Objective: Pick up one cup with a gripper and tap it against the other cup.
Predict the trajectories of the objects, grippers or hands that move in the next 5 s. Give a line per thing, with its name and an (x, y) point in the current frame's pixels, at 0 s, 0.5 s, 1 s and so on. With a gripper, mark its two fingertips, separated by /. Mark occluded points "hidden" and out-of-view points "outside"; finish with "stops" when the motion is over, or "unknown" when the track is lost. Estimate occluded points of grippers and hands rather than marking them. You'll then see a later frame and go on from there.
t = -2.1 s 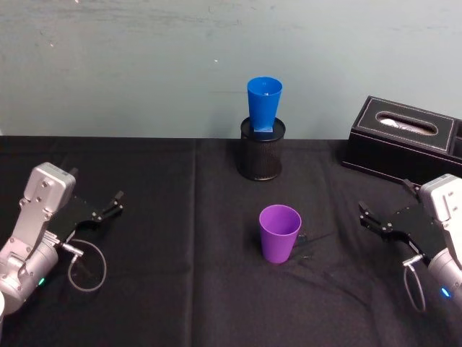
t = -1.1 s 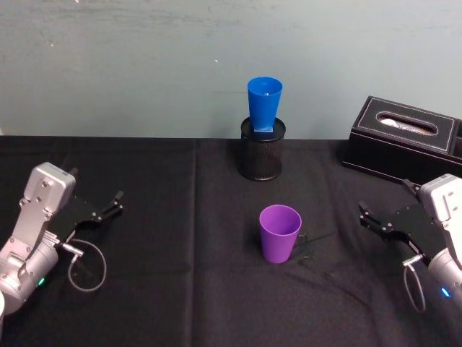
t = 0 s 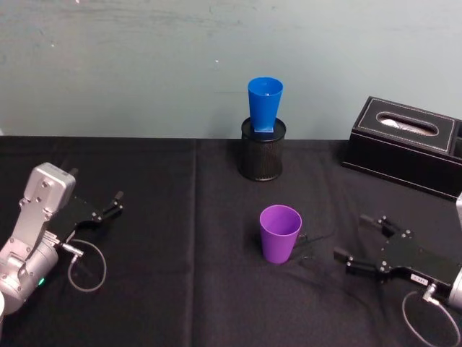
purple plastic cup: (279, 233) (279, 233) (279, 233) (279, 233) (279, 233) (279, 234) (278, 234) (278, 234) (280, 215) (282, 184) (282, 160)
robot's right gripper: (335, 256)/(360, 224) (309, 266)/(331, 233) (288, 256)/(310, 222) (269, 247)/(290, 214) (260, 242)/(282, 210) (260, 242)/(281, 209) (261, 240)/(281, 211) (262, 237)/(278, 213) (263, 222)/(278, 197) (266, 181)/(281, 158) (266, 155)/(280, 131)

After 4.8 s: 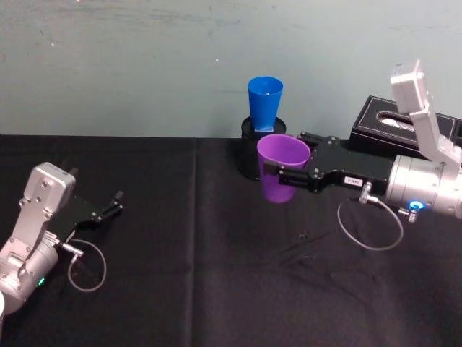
purple plastic cup: (282, 167) (282, 150) stops
robot's right gripper: (265, 166)/(280, 142) (265, 151)/(279, 126) stops

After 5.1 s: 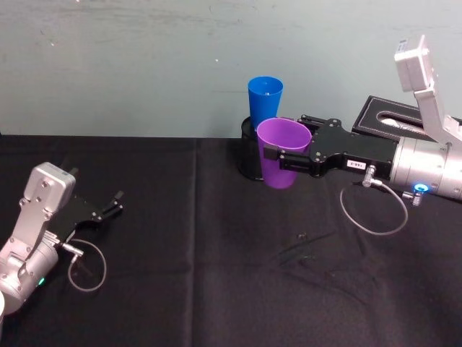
purple plastic cup: (282, 152) (282, 152) (282, 153) (288, 142) (288, 123) (283, 111) (277, 107) (273, 101) (272, 97) (271, 94) (271, 92)
robot's right gripper: (266, 152)/(280, 127) (266, 152)/(280, 127) (265, 153)/(279, 129) (272, 140)/(292, 121) (270, 116)/(293, 101) (263, 104)/(287, 91) (259, 100)/(282, 87) (254, 93)/(278, 80) (254, 89)/(277, 76) (253, 86)/(276, 73) (253, 85)/(276, 73)

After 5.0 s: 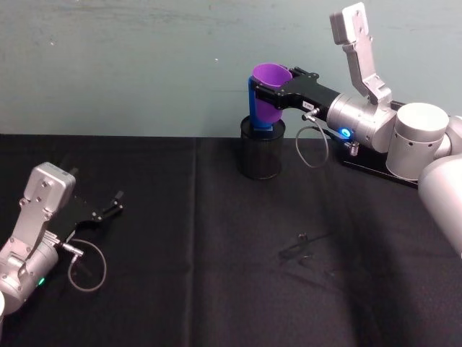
purple plastic cup: (271, 92) (271, 92) (271, 92) (271, 92) (271, 92) (271, 92) (270, 93) (269, 96) (267, 99) (268, 108) (274, 120)
robot's right gripper: (253, 85)/(276, 73) (253, 85)/(276, 73) (253, 86)/(276, 74) (253, 86)/(276, 74) (253, 86)/(276, 74) (253, 86)/(276, 74) (253, 86)/(276, 74) (253, 85)/(276, 73) (249, 91)/(272, 77) (249, 102)/(272, 88) (255, 113)/(277, 96)

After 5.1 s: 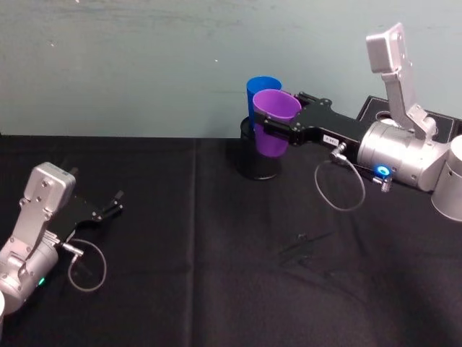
purple plastic cup: (275, 122) (279, 150) (281, 169) (281, 176) stops
robot's right gripper: (256, 119)/(278, 101) (261, 146)/(282, 127) (263, 169)/(283, 148) (262, 176)/(282, 154) stops

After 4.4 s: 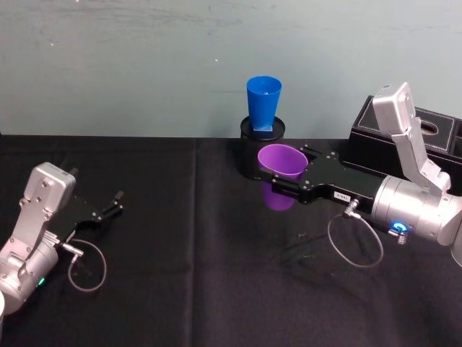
purple plastic cup: (282, 176) (282, 176) (282, 176) (282, 176) (281, 176) (282, 180) (285, 197) (285, 213) (285, 228) (286, 241) (287, 242)
robot's right gripper: (263, 175)/(283, 153) (263, 175)/(283, 153) (263, 175)/(283, 153) (263, 175)/(283, 153) (263, 175)/(283, 153) (262, 178)/(281, 156) (269, 204)/(287, 181) (270, 236)/(288, 211) (269, 243)/(287, 219) (268, 244)/(287, 218) (266, 247)/(290, 214)

